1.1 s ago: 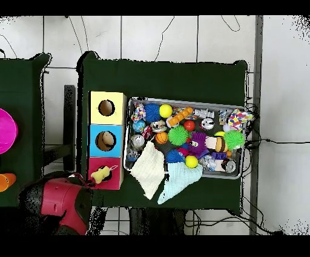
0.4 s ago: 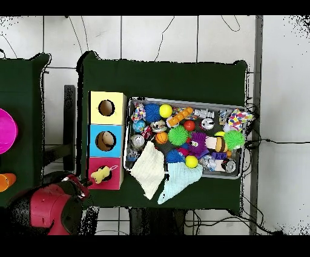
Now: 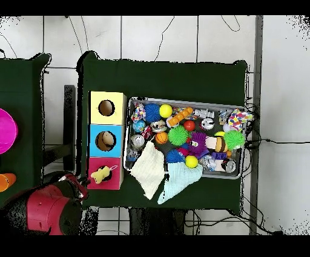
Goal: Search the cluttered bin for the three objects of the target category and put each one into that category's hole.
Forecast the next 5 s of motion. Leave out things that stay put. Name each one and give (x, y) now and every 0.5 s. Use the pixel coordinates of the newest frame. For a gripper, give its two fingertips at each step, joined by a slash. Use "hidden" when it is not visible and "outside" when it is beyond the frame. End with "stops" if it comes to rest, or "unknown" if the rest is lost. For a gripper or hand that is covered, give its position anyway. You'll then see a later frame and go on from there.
gripper: (92, 179)/(92, 179) (97, 179)/(97, 179) (99, 179)/(99, 179) (99, 178)/(99, 178) (101, 175)/(101, 175) (105, 170)/(105, 170) (107, 168)/(107, 168) (110, 169)/(110, 169) stops

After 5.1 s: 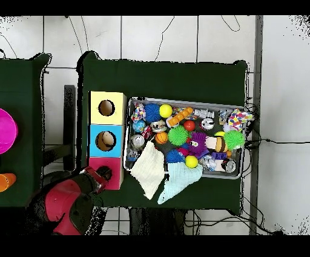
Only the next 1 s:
gripper: (112, 169)/(112, 169) (105, 166)/(105, 166) (100, 165)/(100, 165)

